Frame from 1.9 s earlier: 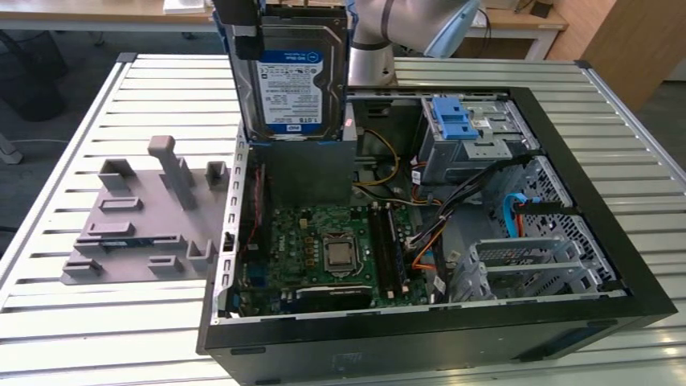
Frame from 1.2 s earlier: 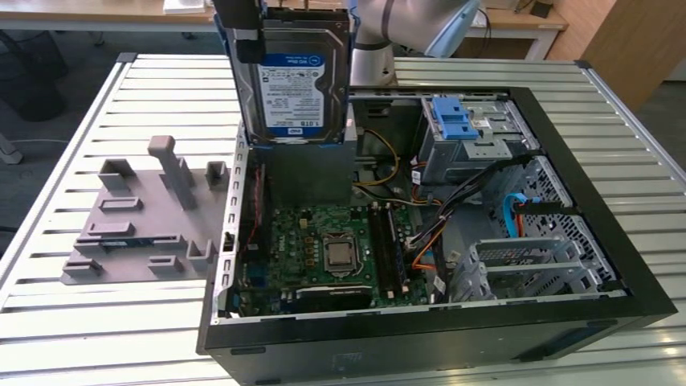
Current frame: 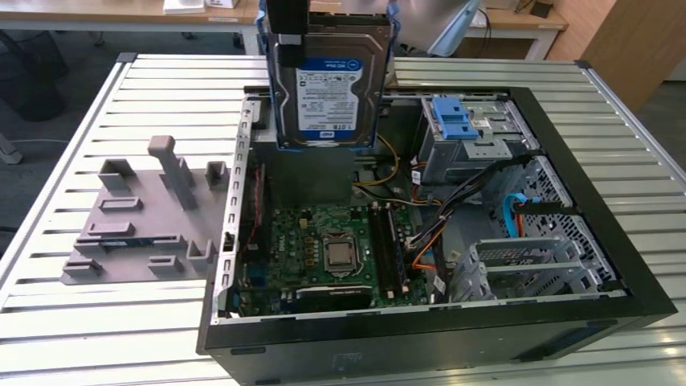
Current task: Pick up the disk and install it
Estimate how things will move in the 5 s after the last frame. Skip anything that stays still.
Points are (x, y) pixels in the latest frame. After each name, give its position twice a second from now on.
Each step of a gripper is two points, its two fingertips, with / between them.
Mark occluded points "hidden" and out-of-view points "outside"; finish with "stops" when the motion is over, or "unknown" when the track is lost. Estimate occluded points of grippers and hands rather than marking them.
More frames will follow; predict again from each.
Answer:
hard disk in blue caddy: (328, 84) (341, 84) (354, 84) (368, 85) (375, 85) (376, 85) (377, 86) (377, 88) (378, 96) (380, 107) (386, 118)
gripper: (295, 49)/(294, 66) (310, 49)/(310, 66) (324, 50)/(326, 66) (339, 50)/(340, 67) (343, 50)/(345, 67) (344, 50)/(346, 67) (344, 50)/(346, 67) (344, 53)/(347, 70) (345, 59)/(348, 77) (347, 71)/(349, 90) (349, 83)/(351, 103)

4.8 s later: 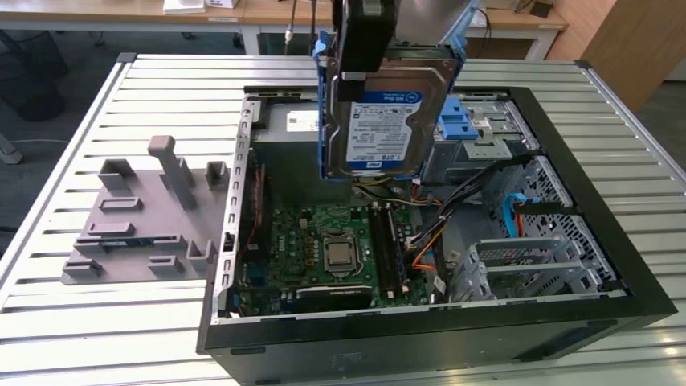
hard disk in blue caddy: (382, 115) (392, 122) (402, 126) (408, 130) (412, 141) (420, 147) (431, 150) (442, 152) (451, 160) (457, 175) (467, 184)
gripper: (348, 79)/(350, 98) (355, 86)/(358, 106) (370, 87)/(374, 108) (372, 90)/(376, 111) (375, 103)/(379, 125) (381, 110)/(385, 133) (401, 112)/(407, 134) (414, 112)/(421, 135) (417, 122)/(424, 146) (422, 141)/(430, 167) (430, 146)/(438, 173)

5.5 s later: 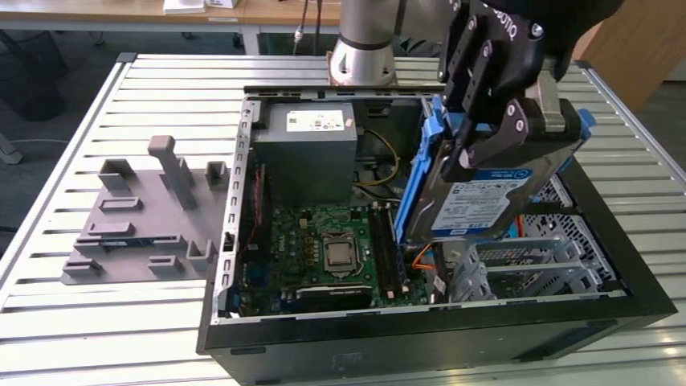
hard disk in blue caddy: (482, 184) (490, 191) (498, 195) (509, 196) (519, 197) (526, 202) (533, 205) (540, 205) (547, 204) (555, 204) (564, 204)
gripper: (447, 148)/(456, 174) (453, 156)/(462, 183) (466, 157)/(476, 184) (478, 158)/(488, 185) (487, 159)/(499, 186) (492, 166)/(503, 193) (502, 168)/(514, 195) (504, 168)/(517, 194) (511, 168)/(523, 195) (523, 168)/(536, 195) (528, 168)/(542, 195)

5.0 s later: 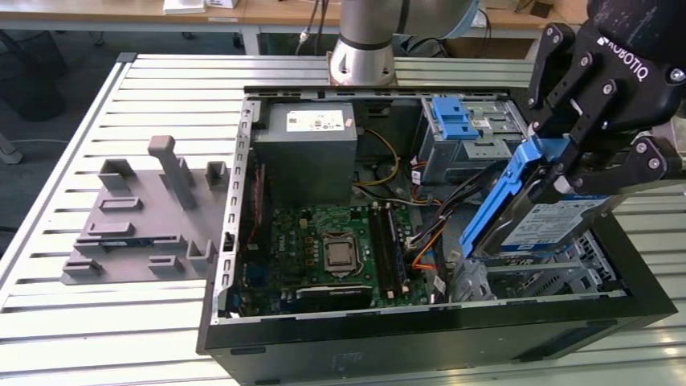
hard disk in blue caddy: (564, 204) (571, 204) (578, 205) (583, 207) (585, 209) (585, 211) (583, 212) (581, 214) (579, 216) (576, 218) (574, 220)
gripper: (528, 168)/(542, 195) (533, 169)/(546, 195) (543, 170)/(557, 196) (549, 171)/(563, 197) (550, 173)/(564, 199) (551, 174)/(565, 201) (549, 176)/(564, 202) (548, 178)/(562, 204) (547, 180)/(560, 206) (544, 183)/(558, 209) (541, 187)/(554, 212)

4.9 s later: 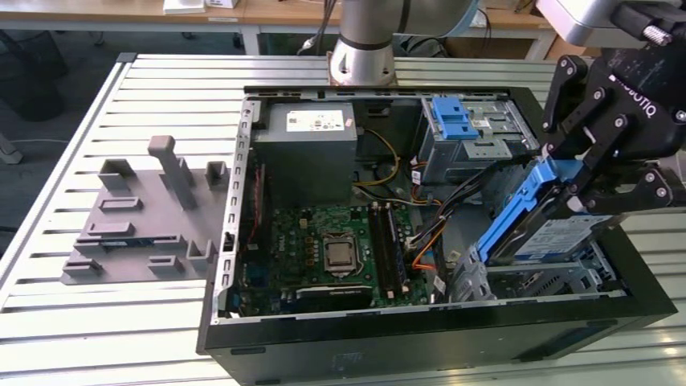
hard disk in blue caddy: (575, 220) (571, 223) (567, 226) (564, 229) (560, 233) (557, 235) (554, 238) (552, 241) (549, 243) (547, 246) (537, 255)
gripper: (542, 186)/(555, 212) (539, 190)/(552, 216) (536, 194)/(549, 219) (534, 197)/(546, 222) (532, 200)/(544, 225) (529, 204)/(541, 229) (528, 205)/(539, 230) (528, 206)/(539, 231) (525, 209)/(536, 234) (522, 214)/(532, 238) (519, 217)/(530, 241)

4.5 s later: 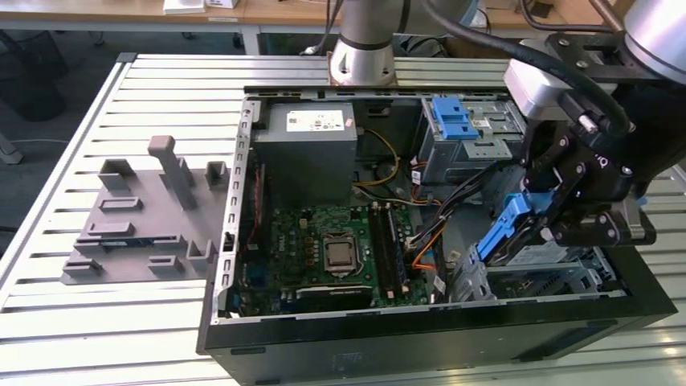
hard disk in blue caddy: (547, 246) (537, 255) (527, 264) (517, 273) stops
gripper: (522, 214)/(532, 238) (519, 217)/(530, 241) (518, 214)/(531, 245) (519, 221)/(527, 240) (522, 230)/(523, 232) (523, 231)/(523, 231) (523, 231)/(523, 231) (523, 231)/(523, 231) (528, 231)/(528, 231) (545, 230)/(545, 231) (555, 229)/(555, 230)

